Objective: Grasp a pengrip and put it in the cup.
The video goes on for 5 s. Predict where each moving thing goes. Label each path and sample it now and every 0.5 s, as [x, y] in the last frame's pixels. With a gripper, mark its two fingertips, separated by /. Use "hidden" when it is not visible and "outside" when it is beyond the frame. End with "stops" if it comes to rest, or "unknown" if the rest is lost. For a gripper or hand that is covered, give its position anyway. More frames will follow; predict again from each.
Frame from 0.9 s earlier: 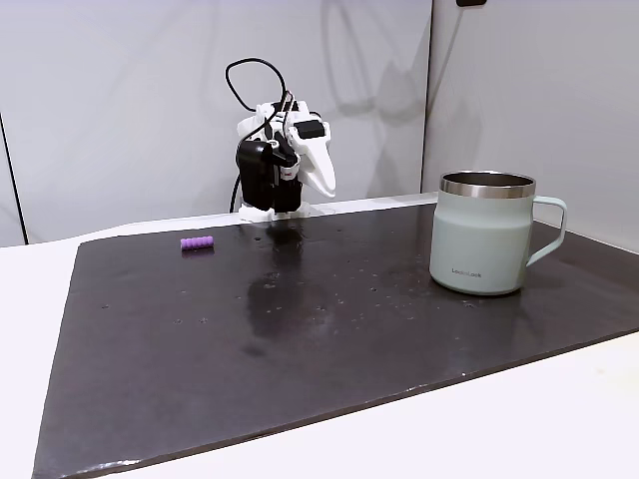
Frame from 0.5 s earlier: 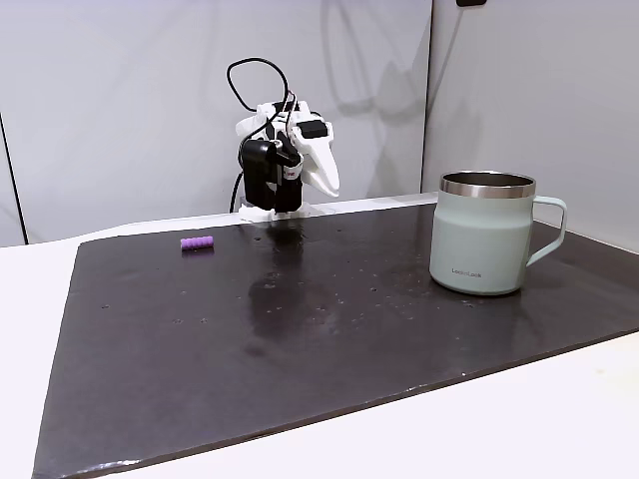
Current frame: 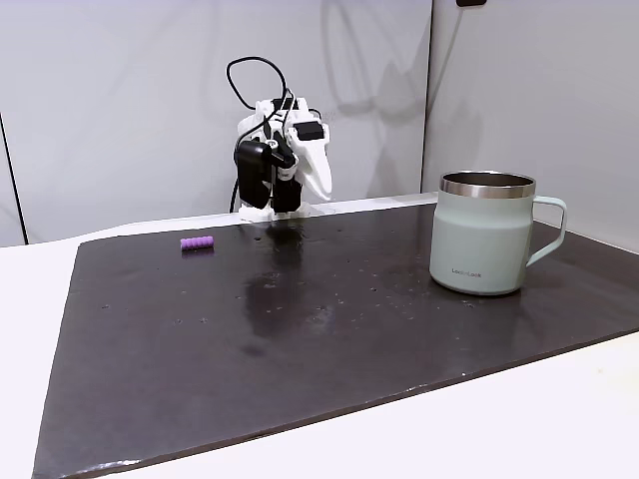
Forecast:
purple pen grip: [197, 242] [197, 242] [197, 242] [197, 242] [196, 242] [195, 241] [194, 240] [189, 235] [189, 165] [260, 112] [343, 116]
white robot gripper: [329, 193]/[327, 199] [284, 154]/[283, 152] [232, 161]/[234, 158] [197, 178]/[200, 172] [189, 206]/[190, 194] [192, 219]/[191, 209] [194, 231]/[193, 223] [191, 237]/[190, 231] [190, 168]/[190, 162] [263, 113]/[262, 110] [348, 116]/[341, 114]

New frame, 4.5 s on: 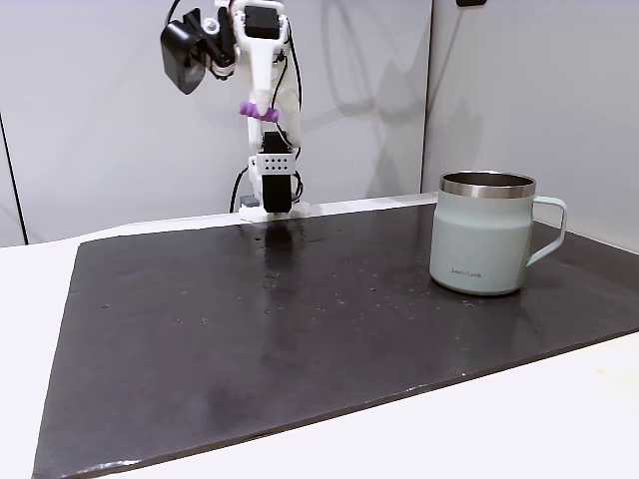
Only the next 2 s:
purple pen grip: [260, 112] [343, 116] [427, 119] hidden hidden
white robot gripper: [263, 113]/[262, 110] [348, 116]/[341, 114] [433, 119]/[421, 119] [489, 109]/[462, 124] [524, 90]/[477, 130]

